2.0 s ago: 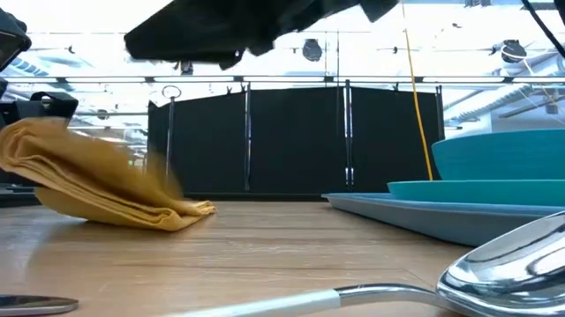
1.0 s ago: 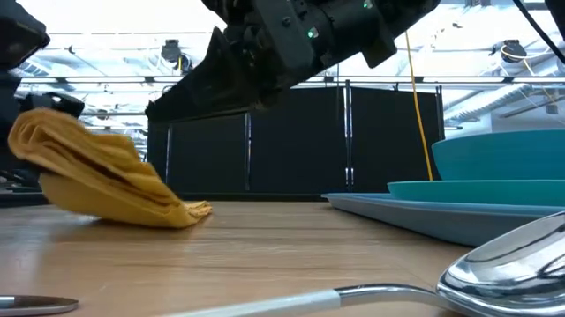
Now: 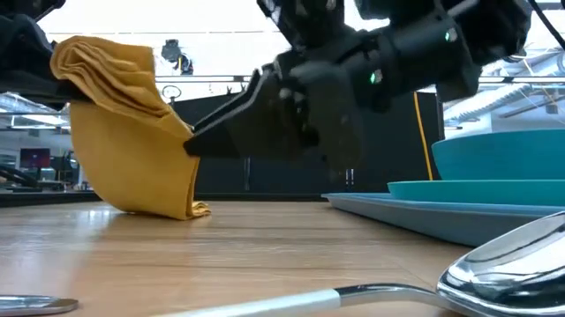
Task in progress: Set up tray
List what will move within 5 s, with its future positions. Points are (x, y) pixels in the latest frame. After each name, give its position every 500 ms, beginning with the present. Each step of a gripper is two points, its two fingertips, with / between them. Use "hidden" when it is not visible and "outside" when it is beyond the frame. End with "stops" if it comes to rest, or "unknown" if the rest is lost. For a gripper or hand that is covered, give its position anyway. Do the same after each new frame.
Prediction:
yellow cloth napkin: (129, 132) (137, 132) (138, 129) (129, 126) (115, 122) (112, 121) (113, 122) (117, 115) (149, 85) (205, 65) (245, 97)
robot's left gripper: (112, 100)/(112, 99) (114, 102)/(114, 101) (107, 103)/(106, 102) (94, 100)/(93, 99) (77, 103)/(74, 102) (77, 104)/(76, 103) (82, 102)/(81, 101) (85, 101)/(83, 101) (97, 95)/(85, 89) (94, 93)/(82, 86) (94, 96)/(81, 91)
robot's right gripper: (183, 167)/(193, 151) (172, 173)/(191, 153) (173, 157)/(194, 142) (178, 161)/(202, 151) (179, 155)/(202, 144) (156, 134)/(177, 123) (133, 129)/(149, 123) (131, 108)/(131, 108) (178, 10)/(178, 10) (225, 12)/(225, 12) (253, 65)/(253, 65)

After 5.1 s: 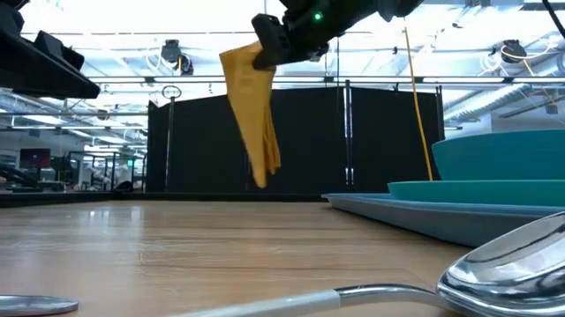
yellow cloth napkin: (252, 106) (281, 127) (319, 136) (340, 147) (352, 148) (370, 139) (396, 132) (419, 136) (433, 136) (434, 143) (417, 159)
robot's left gripper: (100, 94)/(88, 91) (107, 107)/(96, 105) stops
robot's right gripper: (258, 69)/(258, 69) (287, 93)/(287, 93) (335, 92)/(335, 92) (357, 110)/(357, 110) (367, 114)/(367, 114) (380, 83)/(380, 83) (401, 84)/(401, 84) (419, 90)/(419, 90) (438, 91)/(438, 91) (443, 114)/(443, 114) (415, 141)/(415, 141)

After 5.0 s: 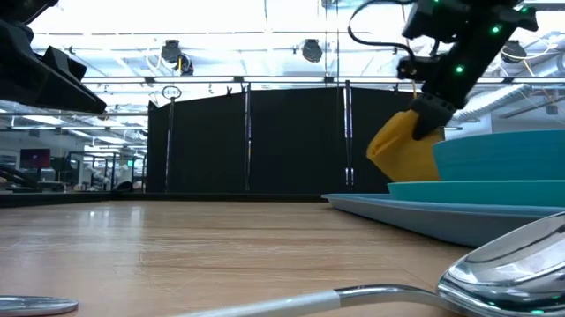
yellow cloth napkin: (417, 159) (402, 164) (392, 170) (386, 175) (380, 180) (378, 182) (378, 182) (377, 183) (379, 187) (389, 189) (395, 189)
robot's right gripper: (415, 141)/(415, 141) (400, 153)/(401, 153) (384, 162)/(385, 162) (372, 156)/(377, 155) (360, 137)/(366, 137) (392, 159)/(393, 159) (417, 177)/(417, 177) (421, 203)/(421, 203) (438, 211)/(438, 211) (466, 212)/(466, 212) (415, 180)/(415, 180)

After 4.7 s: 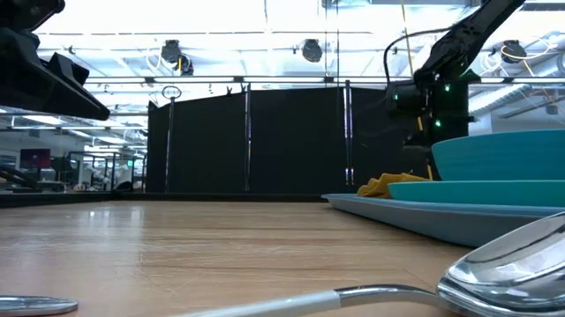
yellow cloth napkin: (395, 189) (395, 189) (395, 189) (392, 192) (387, 195) (387, 195) (386, 195) (385, 196) stops
robot's right gripper: (450, 204)/(450, 204) (404, 184)/(404, 184) (393, 198)/(393, 198) (385, 214)/(385, 214) (376, 207)/(376, 207) (387, 210)/(387, 210) (374, 194)/(374, 194) (378, 209)/(378, 209) (380, 218)/(380, 218) (382, 216)/(382, 216) (351, 163)/(353, 164)

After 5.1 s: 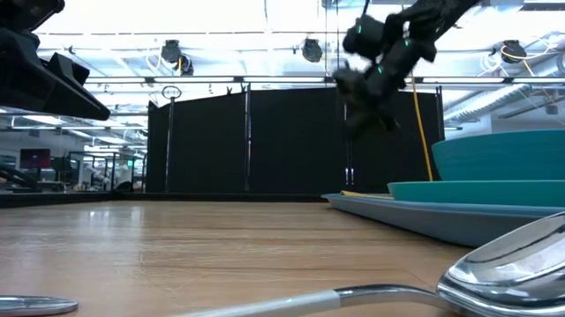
robot's left gripper: (108, 116)/(98, 114) (131, 115)/(127, 113) (166, 118)/(167, 114) (190, 120)/(193, 116) (188, 130)/(187, 124) (157, 130)/(150, 120) (155, 127)/(148, 118) (165, 127)/(159, 120) (162, 136)/(156, 130) (158, 140)/(152, 134) (156, 139)/(149, 133)
robot's right gripper: (338, 145)/(339, 147) (308, 93)/(308, 93) (318, 90)/(318, 90) (319, 91)/(319, 92) (322, 105)/(322, 105) (324, 112)/(324, 112) (338, 104)/(338, 104) (392, 67)/(385, 74) (514, 66)/(482, 89) outside outside

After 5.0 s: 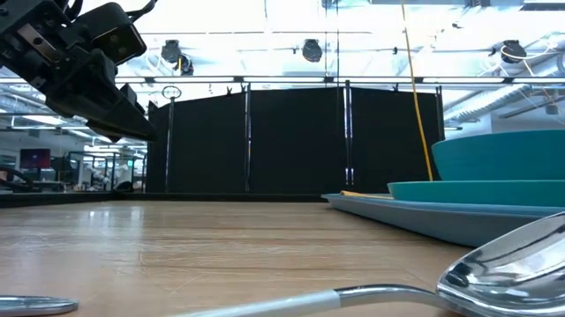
red-handled utensil: hidden hidden hidden hidden hidden hidden hidden hidden (542, 71) (483, 82) (428, 103)
robot's left gripper: (156, 139)/(149, 133) (144, 136)/(137, 129) (137, 132)/(128, 125) (129, 129)/(120, 121) (131, 128)/(122, 120) (131, 128)/(122, 120) (131, 129)/(122, 122) (131, 129)/(122, 122) (132, 129)/(123, 122) (142, 127)/(135, 122) (174, 133)/(170, 131)
robot's right gripper: outside outside outside outside outside outside outside outside outside (510, 101)/(509, 101) (444, 117)/(444, 117)

